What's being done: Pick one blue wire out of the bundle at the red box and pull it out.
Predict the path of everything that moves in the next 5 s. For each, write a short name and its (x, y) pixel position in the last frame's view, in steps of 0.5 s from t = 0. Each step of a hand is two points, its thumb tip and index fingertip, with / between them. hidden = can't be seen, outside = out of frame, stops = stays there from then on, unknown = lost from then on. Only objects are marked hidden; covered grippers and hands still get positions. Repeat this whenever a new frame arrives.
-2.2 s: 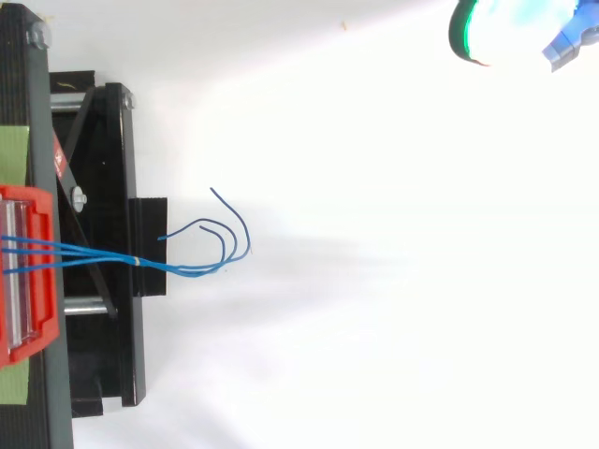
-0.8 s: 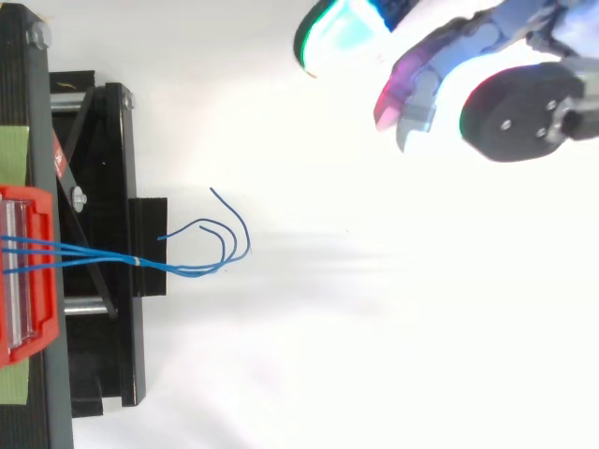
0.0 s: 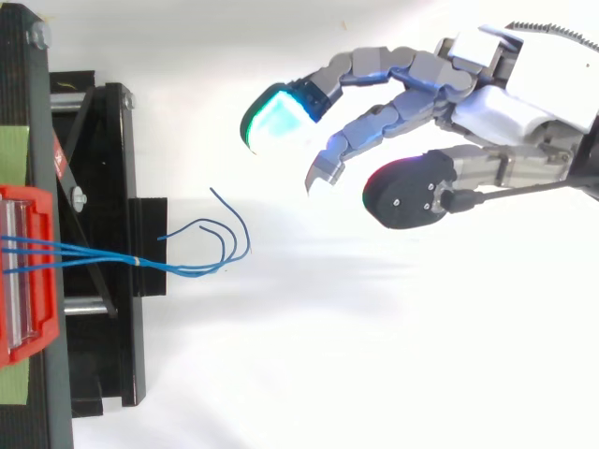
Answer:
robot hand with glowing fingertips: (358, 189)/(264, 155) (331, 190)/(249, 151) (305, 192)/(234, 146) (258, 213)/(196, 167) (209, 262)/(154, 223) (190, 294)/(136, 245) (176, 304)/(123, 246) (173, 310)/(122, 249) (169, 317)/(118, 260) (160, 310)/(109, 259) (159, 309)/(107, 259)

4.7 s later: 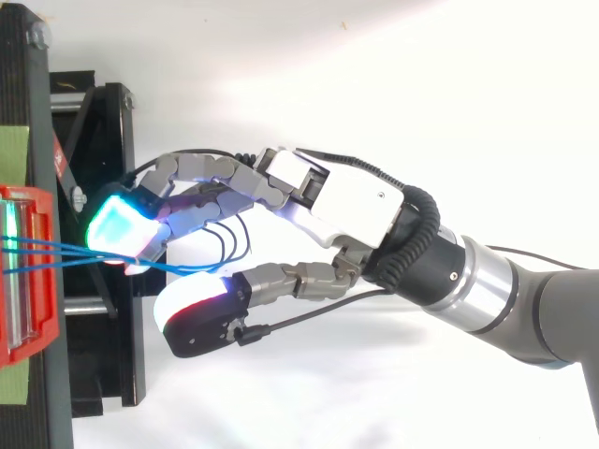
robot hand with glowing fingertips: (159, 311)/(107, 260) (159, 308)/(107, 258) (153, 297)/(109, 258) (148, 301)/(101, 261) (144, 301)/(98, 265) (142, 297)/(100, 269) (140, 293)/(104, 274) (139, 291)/(109, 279) (139, 289)/(114, 282) (139, 283)/(116, 280) (139, 289)/(115, 281)

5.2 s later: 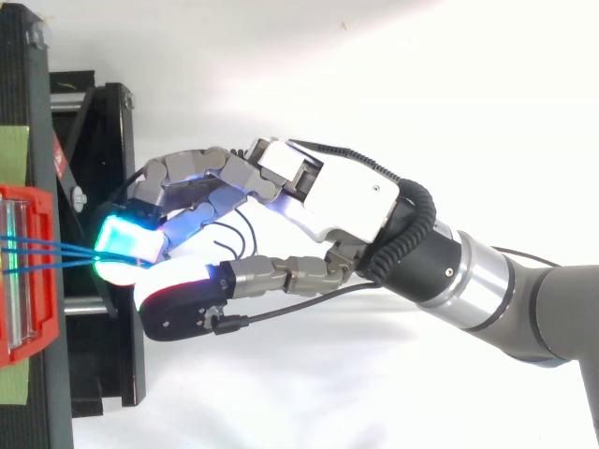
blue wire: (132, 261) (130, 259) (130, 260) (131, 262) (130, 258) (129, 252) (127, 260) (125, 267) (125, 266) (125, 265) (133, 277)
blue wire with yellow tape: (150, 263) (147, 261) (148, 262) (148, 263) (147, 261) (146, 255) (143, 264) (142, 269) (141, 269) (141, 269) (152, 283)
robot hand with glowing fingertips: (139, 291)/(114, 282) (137, 291)/(114, 275) (135, 288)/(112, 277) (131, 283)/(108, 278) (129, 283)/(107, 275) (127, 283)/(108, 267) (129, 288)/(106, 275) (129, 287)/(108, 281) (130, 291)/(105, 279) (130, 295)/(103, 278) (119, 311)/(97, 292)

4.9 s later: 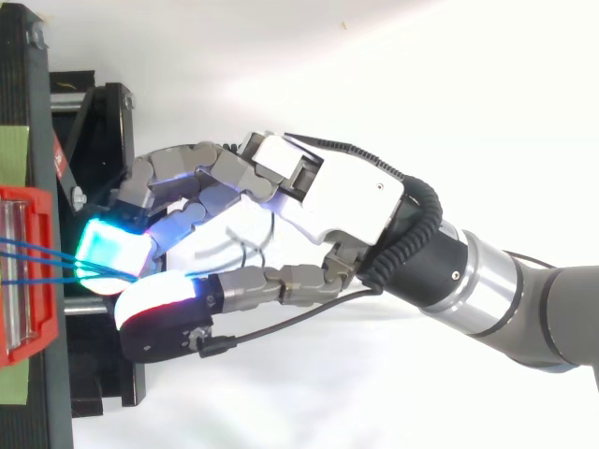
blue wire: (151, 270) (157, 268) (160, 272) (154, 276) (149, 279) (147, 281) (146, 281) (145, 282) (147, 286) (147, 285) (151, 290)
blue wire: (132, 277) (136, 277) (138, 280) (133, 281) (130, 283) (129, 285) (129, 285) (129, 286) (131, 292) (130, 290) (131, 294)
blue wire with yellow tape: (152, 283) (153, 283) (153, 285) (152, 286) (150, 288) (148, 291) (146, 293) (145, 297) (147, 302) (146, 304) (148, 313)
robot hand with glowing fingertips: (120, 311)/(97, 292) (117, 311)/(94, 295) (119, 316)/(97, 295) (124, 316)/(101, 296) (126, 316)/(103, 297) (125, 315)/(105, 298) (125, 316)/(102, 298) (127, 321)/(95, 297) (130, 332)/(96, 298) (128, 326)/(99, 300) (130, 334)/(100, 304)

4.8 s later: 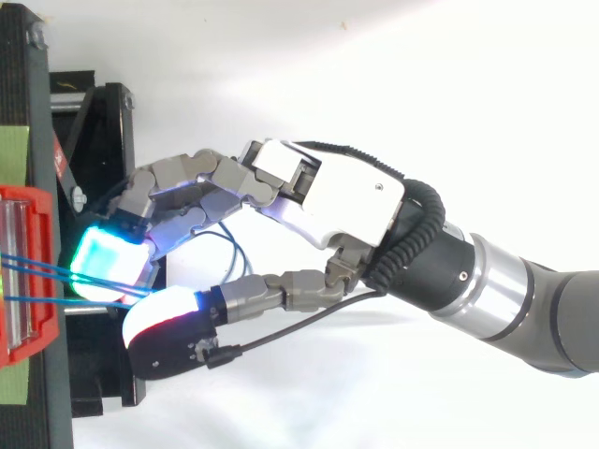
blue wire: (148, 287) (156, 294) (157, 293) (151, 300) (149, 304) (148, 308) (150, 312) (152, 312) (151, 314) (154, 311) (154, 309)
blue wire: (131, 292) (132, 298) (133, 299) (131, 305) (131, 310) (130, 314) stops
blue wire with yellow tape: (147, 308) (149, 321) (146, 324) (143, 333) (141, 339) (140, 343) stops
robot hand with glowing fingertips: (127, 330)/(95, 301) (134, 340)/(106, 309) (133, 330)/(114, 314) (134, 339)/(109, 318) (135, 346)/(110, 323) (136, 352)/(112, 329) (137, 359)/(116, 333) (137, 360)/(121, 335) (139, 365)/(123, 337) (136, 352)/(124, 337) (133, 343)/(124, 336)

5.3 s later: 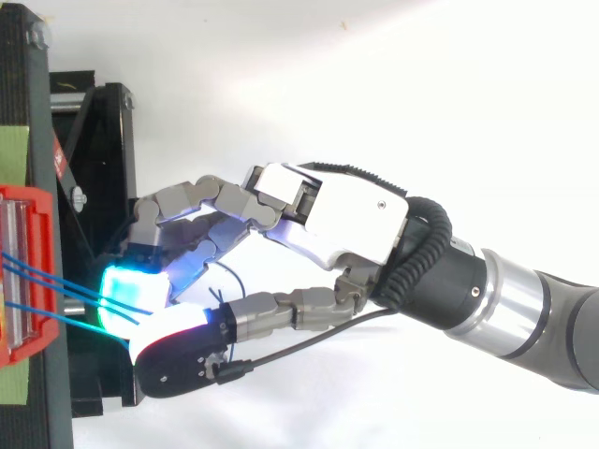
blue wire: (150, 309) (153, 296) (154, 293) (156, 290) (159, 289) (159, 289) (157, 286) (166, 277) (175, 267) (189, 250) (211, 221)
blue wire: (131, 319) (131, 315) (130, 322) (130, 324) (131, 321) (132, 320) (134, 319) (137, 309) (141, 298) (137, 283) (120, 260)
robot hand with glowing fingertips: (134, 349)/(122, 336) (134, 332)/(119, 331) (137, 350)/(113, 329) (137, 340)/(115, 330) (132, 315)/(124, 332) (130, 320)/(123, 332) (131, 305)/(125, 331) (143, 299)/(142, 319) (156, 293)/(159, 307) (178, 278)/(183, 287) (215, 249)/(218, 255)

